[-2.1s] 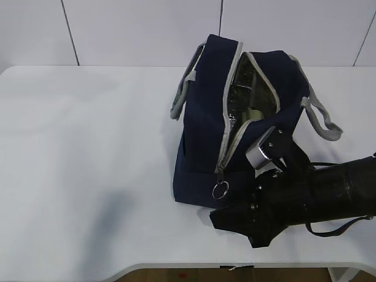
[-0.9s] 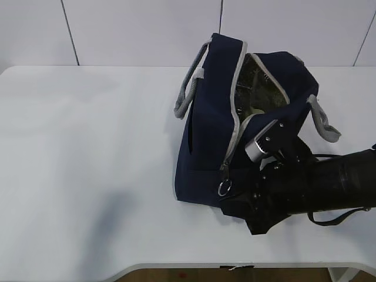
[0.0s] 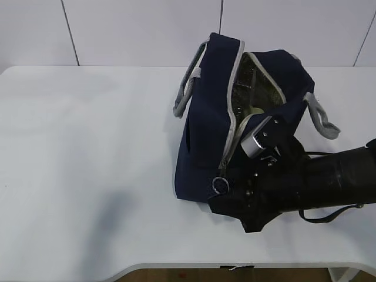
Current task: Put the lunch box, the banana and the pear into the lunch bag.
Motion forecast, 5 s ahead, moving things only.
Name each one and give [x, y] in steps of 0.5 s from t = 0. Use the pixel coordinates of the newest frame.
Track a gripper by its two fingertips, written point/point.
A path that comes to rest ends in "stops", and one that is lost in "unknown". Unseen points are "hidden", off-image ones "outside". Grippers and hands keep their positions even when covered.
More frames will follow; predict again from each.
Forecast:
navy and white lunch bag: [241, 118] [241, 118] [241, 118] [241, 118] [240, 118] [240, 118] [241, 118] [237, 116] [233, 115] [232, 116] [232, 119]
robot's left gripper: outside outside outside outside outside outside outside [109, 29]/[118, 36] [121, 59]/[130, 66] [127, 84]/[137, 92] [155, 107]/[166, 115]
robot's right gripper: [213, 199]/[222, 188] [218, 196]/[222, 190] [223, 193]/[224, 193] [230, 180]/[231, 180] [236, 169]/[236, 169] [245, 145]/[245, 144] [248, 134]/[248, 134] [247, 105]/[247, 105] [247, 80]/[247, 79] [247, 57]/[247, 57] [247, 60]/[247, 59]

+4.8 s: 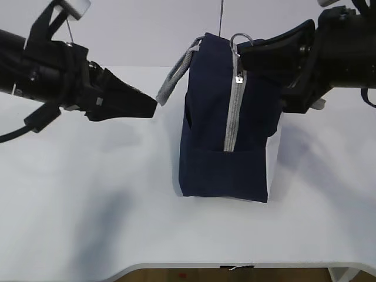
navy and white lunch bag: [232, 118] [232, 123] [232, 124] [232, 124] [232, 124] [232, 124] [232, 124] [228, 124] [228, 124] [232, 126] [235, 128]
robot's left gripper: [141, 99]/[152, 106] [165, 94]/[176, 104] [174, 102]/[182, 113] [177, 100]/[185, 110] [175, 112]/[182, 122] [174, 113]/[182, 122] [191, 106]/[203, 114] [186, 104]/[199, 112] [196, 108]/[197, 109] [201, 110]/[201, 110] [203, 113]/[203, 113]
robot's right gripper: [247, 56]/[247, 56] [248, 71]/[248, 70] [248, 72]/[248, 71] [248, 72]/[248, 72] [246, 73]/[246, 73] [246, 74]/[246, 73] [246, 74]/[246, 73] [244, 75]/[244, 75] [242, 73]/[242, 72] [245, 65]/[245, 65] [250, 58]/[250, 58]

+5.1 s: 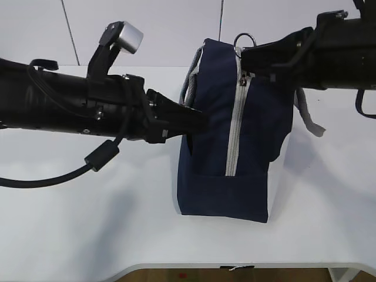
navy and white lunch bag: [236, 129] [234, 130] [233, 132] [232, 135] [230, 138] [228, 140] [227, 138] [224, 134] [215, 128] [205, 124] [196, 120]
robot's left gripper: [203, 118]/[203, 119] [204, 126]/[204, 126] [205, 129]/[205, 129] [207, 137]/[207, 137] [207, 140]/[207, 140] [208, 145]/[208, 145] [206, 148]/[206, 148] [199, 144]/[199, 144] [173, 118]/[173, 118] [154, 110]/[154, 110] [137, 91]/[137, 91]
robot's right gripper: [248, 58]/[248, 58] [250, 45]/[251, 45] [254, 26]/[254, 26] [243, 34]/[243, 34] [229, 33]/[229, 33] [217, 36]/[217, 36] [219, 38]/[219, 38] [233, 36]/[234, 36] [240, 41]/[241, 41] [251, 54]/[251, 54] [257, 63]/[258, 63]

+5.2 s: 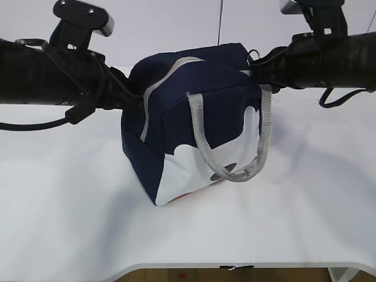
navy and white lunch bag: [193, 119] [187, 121] [186, 118] [186, 114] [187, 111] [187, 110] [187, 109] [187, 108] [186, 107] stops
robot's left gripper: [134, 86]/[134, 86] [125, 79]/[125, 79] [131, 69]/[131, 69] [112, 16]/[135, 29] [155, 46]/[172, 66] [188, 66]/[197, 98] [202, 69]/[207, 103] [197, 66]/[200, 99] [207, 70]/[210, 90] [208, 75]/[208, 76] [207, 72]/[207, 73]
robot's right gripper: [256, 68]/[256, 68] [235, 89]/[235, 89] [219, 99]/[219, 98] [222, 98]/[222, 98] [225, 89]/[226, 89] [226, 84]/[226, 84] [226, 82]/[226, 82] [233, 73]/[233, 73] [232, 69]/[233, 69] [239, 65]/[239, 65] [258, 61]/[258, 61]

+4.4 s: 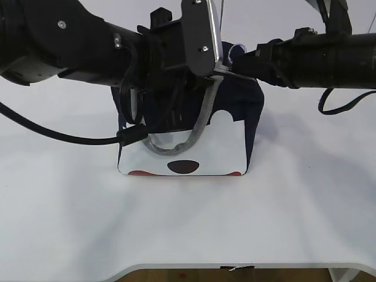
robot's left gripper: [208, 75]/[208, 76] [207, 72]/[207, 73] [207, 69]/[207, 70] [207, 69]/[207, 70] [207, 65]/[207, 66] [207, 64]/[207, 65] [207, 60]/[207, 61] [206, 59]/[207, 60] [206, 57]/[208, 62] [203, 47]/[213, 66] [194, 13]/[210, 36]
robot's right gripper: [238, 65]/[238, 65] [255, 61]/[256, 61] [265, 67]/[265, 67] [279, 70]/[279, 70] [288, 77]/[288, 77] [290, 92]/[291, 92] [288, 112]/[288, 112] [284, 124]/[285, 124] [279, 121]/[283, 121] [267, 106]/[283, 107] [277, 87]/[294, 89]

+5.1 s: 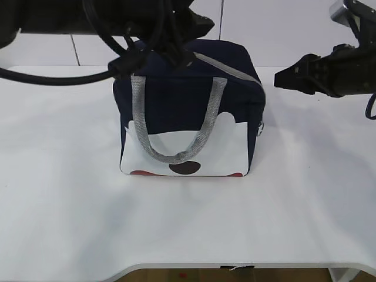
robot's left gripper: [191, 1]/[207, 25] outside outside outside outside outside stops
robot's right gripper: [279, 82]/[296, 84] [288, 66]/[306, 67] [305, 40]/[325, 39] [332, 9]/[354, 7] outside outside outside stops

